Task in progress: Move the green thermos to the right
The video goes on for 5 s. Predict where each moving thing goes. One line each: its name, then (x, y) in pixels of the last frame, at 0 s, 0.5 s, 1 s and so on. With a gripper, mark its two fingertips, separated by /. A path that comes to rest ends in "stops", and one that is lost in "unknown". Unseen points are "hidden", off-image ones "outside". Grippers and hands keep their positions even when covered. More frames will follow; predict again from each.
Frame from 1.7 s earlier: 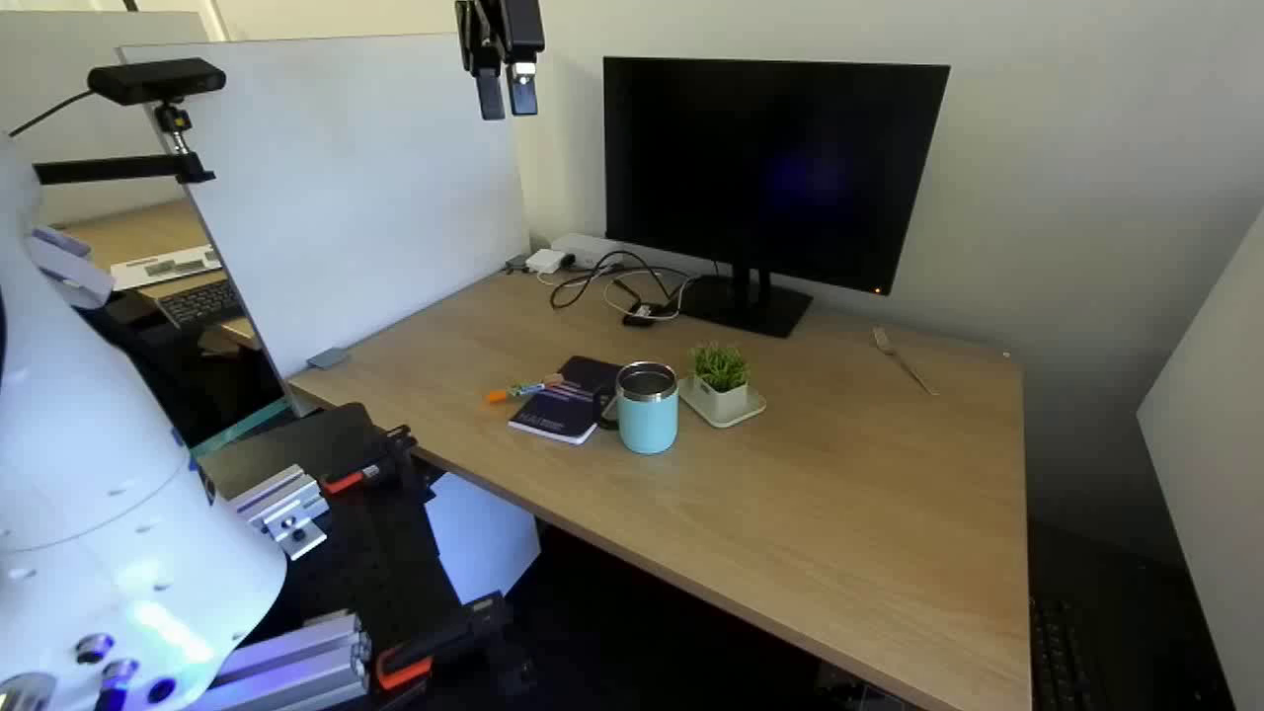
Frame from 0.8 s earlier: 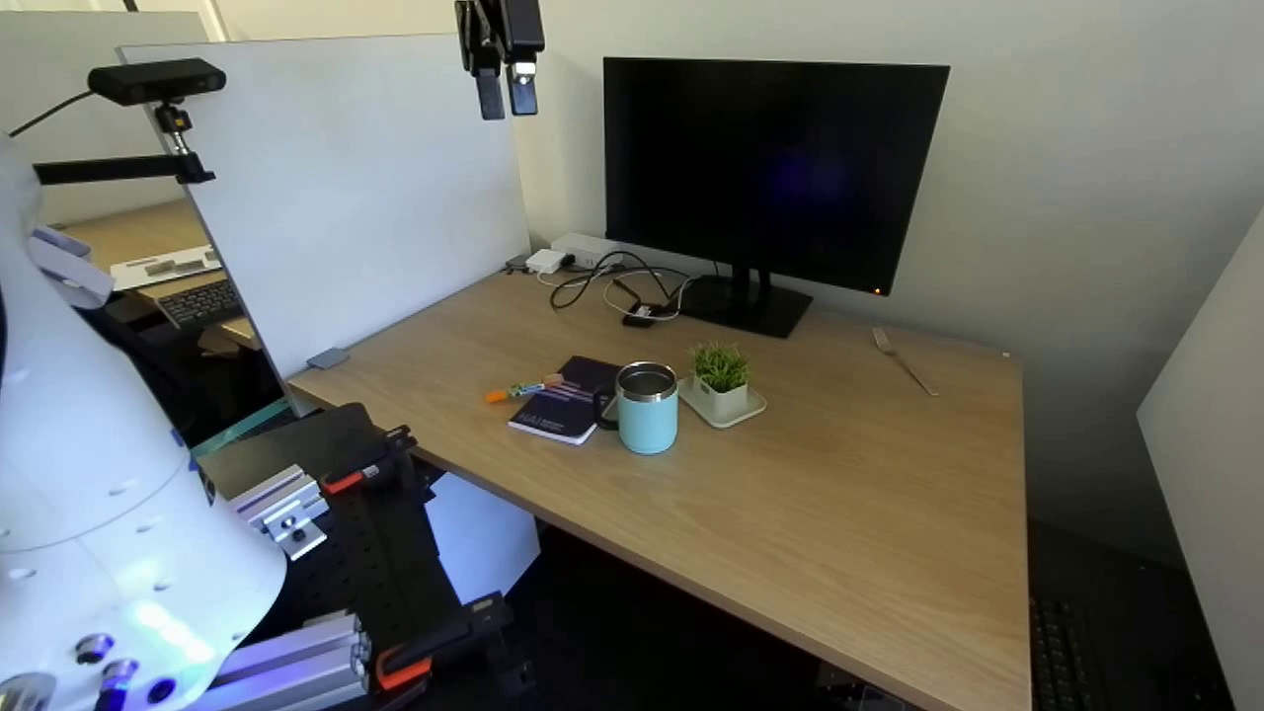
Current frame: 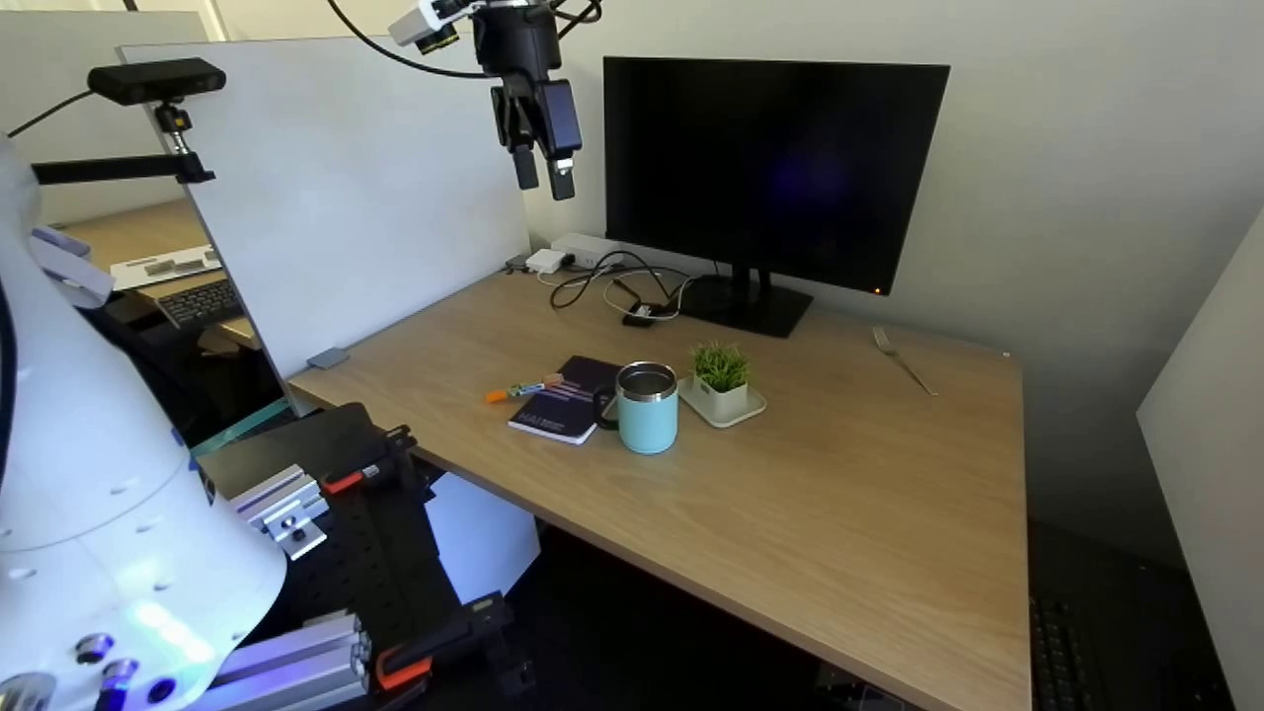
teal thermos mug: (644, 409) (644, 409) (644, 409) (644, 409) (644, 409) (644, 409) (644, 409) (644, 409) (644, 409) (635, 399) (645, 354)
gripper: (567, 196)/(532, 188) (587, 263)/(553, 246) (618, 330)/(587, 308) (646, 362)/(622, 337) (660, 384)/(639, 358) (669, 396)/(650, 369) (651, 412)/(637, 382) (638, 431)/(629, 399) (638, 442)/(633, 417) (635, 423)/(634, 416) (658, 376)/(656, 373)

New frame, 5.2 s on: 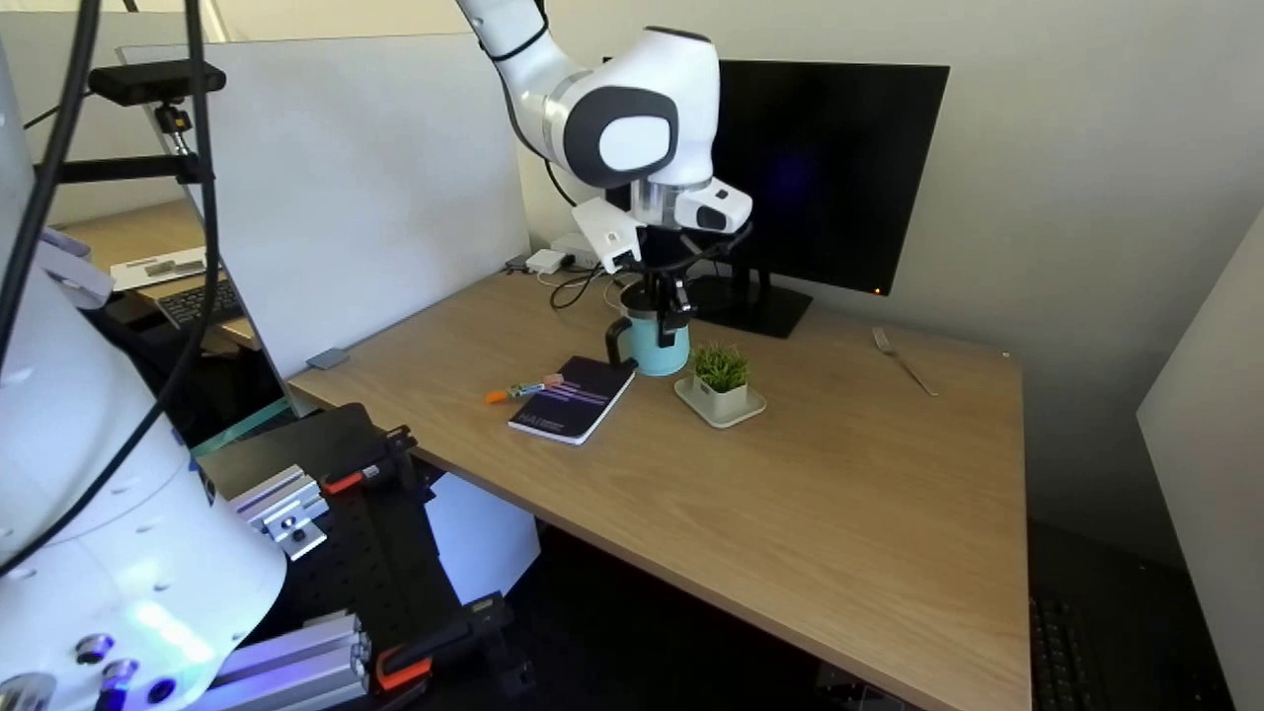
teal thermos mug: (654, 330) (668, 318) (681, 306) (703, 357) (723, 399) (740, 432) (754, 460) (762, 473) (769, 486) stops
gripper: (667, 347)/(665, 344) (677, 306)/(672, 303) (707, 308)/(702, 306) (751, 359)/(745, 357) (748, 428)/(742, 426) (779, 459)/(773, 456) (790, 473)/(784, 470) (805, 496)/(799, 492) (804, 505)/(798, 502) (826, 508)/(790, 488) (914, 418)/(837, 390)

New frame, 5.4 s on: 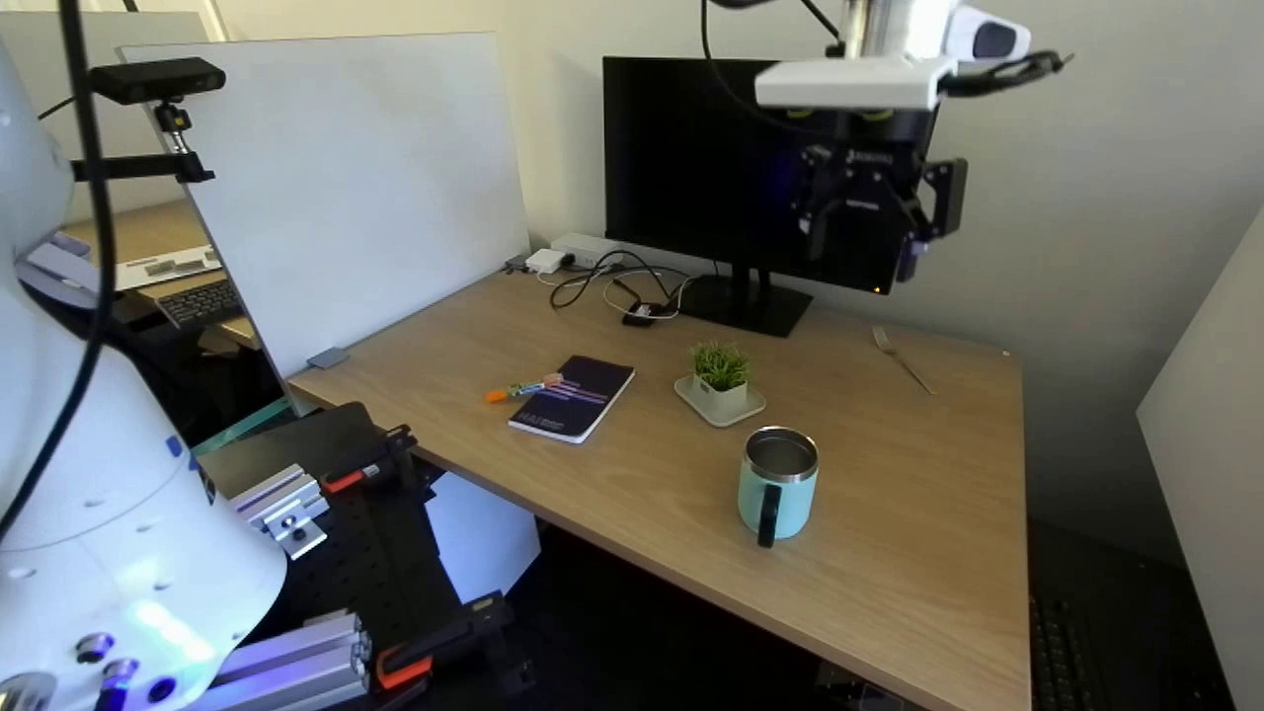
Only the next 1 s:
gripper: (904, 278)/(819, 260) (784, 189)/(709, 178) (791, 198)/(716, 186)

